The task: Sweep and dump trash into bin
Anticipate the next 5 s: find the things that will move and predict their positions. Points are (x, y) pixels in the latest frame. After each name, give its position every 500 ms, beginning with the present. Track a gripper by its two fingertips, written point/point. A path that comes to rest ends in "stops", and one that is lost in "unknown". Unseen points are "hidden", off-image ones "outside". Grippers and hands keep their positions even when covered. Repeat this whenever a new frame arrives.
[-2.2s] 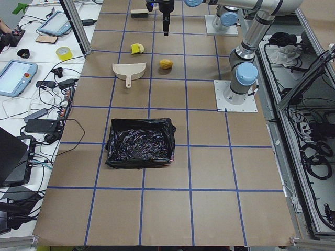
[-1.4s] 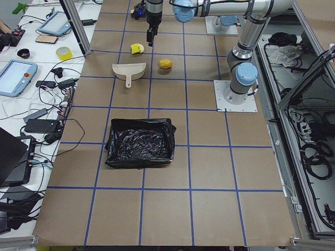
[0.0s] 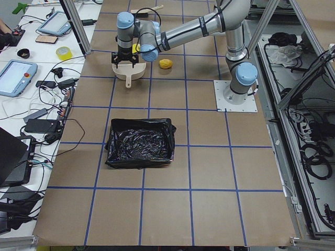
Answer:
hand brush with black bristles: (143, 12) (143, 12) (143, 12) (143, 12) (143, 12) (142, 13) (141, 15) (140, 17) (141, 26) (143, 36) (145, 43)
robot's left gripper: (118, 68)/(133, 67) (121, 75)/(135, 74) (124, 78)/(137, 77) (125, 80)/(138, 79) (127, 80)/(138, 79) (131, 81)/(135, 80) stops
robot's right gripper: outside (154, 4)/outside (154, 9)/(153, 3) (156, 13)/(156, 8) (156, 13)/(156, 9) (157, 13)/(157, 12) (157, 11)/(156, 9) (154, 17)/(154, 15) (154, 29)/(154, 27) (154, 39)/(154, 37) (155, 45)/(156, 43)

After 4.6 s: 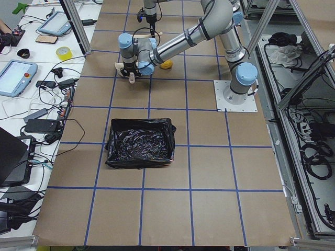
beige dustpan: (131, 70) (131, 69) (131, 69) (131, 69) (131, 69) (135, 73) (139, 77) (147, 78) (153, 78) (156, 77) (157, 79)
hand brush with black bristles: (143, 37) (145, 44) (145, 47) (144, 49) (143, 52) (148, 49) (154, 45) (162, 47) (167, 51) (169, 54) (165, 56)
robot's left gripper: (132, 79)/(134, 79) (132, 78)/(133, 78) (132, 78)/(133, 78) (132, 78)/(133, 77) (132, 77)/(133, 77) (131, 81)/(132, 81) (136, 87)/(137, 87) (149, 88)/(150, 88) (155, 88)/(156, 88) (157, 87)/(158, 87) (159, 87)/(160, 87)
robot's right gripper: (154, 40)/(154, 38) (155, 46)/(156, 44) (152, 56)/(153, 54) (152, 66)/(153, 64) (151, 60)/(152, 58) (149, 45)/(150, 43) (162, 45)/(163, 43) (175, 52)/(176, 50) (181, 57)/(181, 54) (180, 64)/(181, 61) (176, 69)/(178, 66)

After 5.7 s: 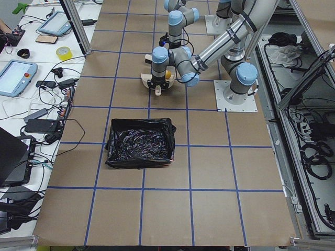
beige dustpan: (158, 81) (153, 81) (148, 81) (144, 85) (141, 100) (145, 121) (150, 142) (151, 151) (145, 139) (139, 125) (131, 99)
hand brush with black bristles: (160, 59) (156, 44) (152, 28) (148, 14) (145, 4) (143, 5) (142, 7) (141, 9) stops
yellow sponge: hidden hidden hidden hidden (146, 104) (148, 118) (151, 134) (148, 143) (134, 140) (123, 136) (123, 136)
curved yellow croissant: hidden hidden hidden hidden (149, 96) (151, 111) (154, 128) (154, 139) (148, 140) (143, 141) (144, 141)
orange-yellow bread roll: (165, 75) hidden hidden hidden (145, 87) hidden hidden hidden hidden (162, 142) (162, 141)
robot's left gripper: (157, 91)/(159, 91) (155, 91)/(156, 91) (153, 93)/(155, 93) (148, 92)/(149, 92) (152, 112)/(154, 111) (161, 139)/(163, 138) (172, 161)/(173, 160) (165, 159)/(167, 158) (156, 154)/(158, 153) (134, 123)/(136, 123) (122, 90)/(124, 90)
robot's right gripper: (174, 67)/(176, 65) (173, 55)/(174, 52) (169, 31)/(169, 29) (163, 15)/(163, 13) (159, 5)/(160, 3) (156, 6)/(156, 5) (155, 9)/(155, 8) (155, 11)/(155, 10) stops

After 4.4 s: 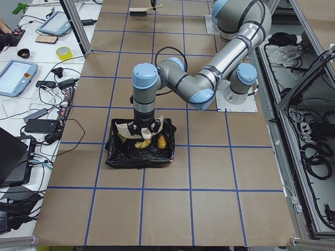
beige dustpan: (140, 129) (132, 102) (125, 76) (125, 72) (128, 74) (128, 76) stops
robot's left gripper: (138, 129)/(139, 129) (122, 93)/(124, 93) (121, 80)/(122, 80) (125, 82)/(126, 82) (126, 83)/(127, 83) (123, 84)/(128, 85) (120, 79)/(132, 80) (125, 65)/(137, 63) (137, 52)/(147, 45) (151, 43)/(156, 34) (157, 39)/(159, 29)
robot's right gripper: (155, 12)/(155, 11) (155, 13)/(155, 11) (155, 13)/(155, 12) (154, 14)/(155, 10) (154, 13)/(155, 8) (154, 11)/(155, 6) outside outside outside outside outside

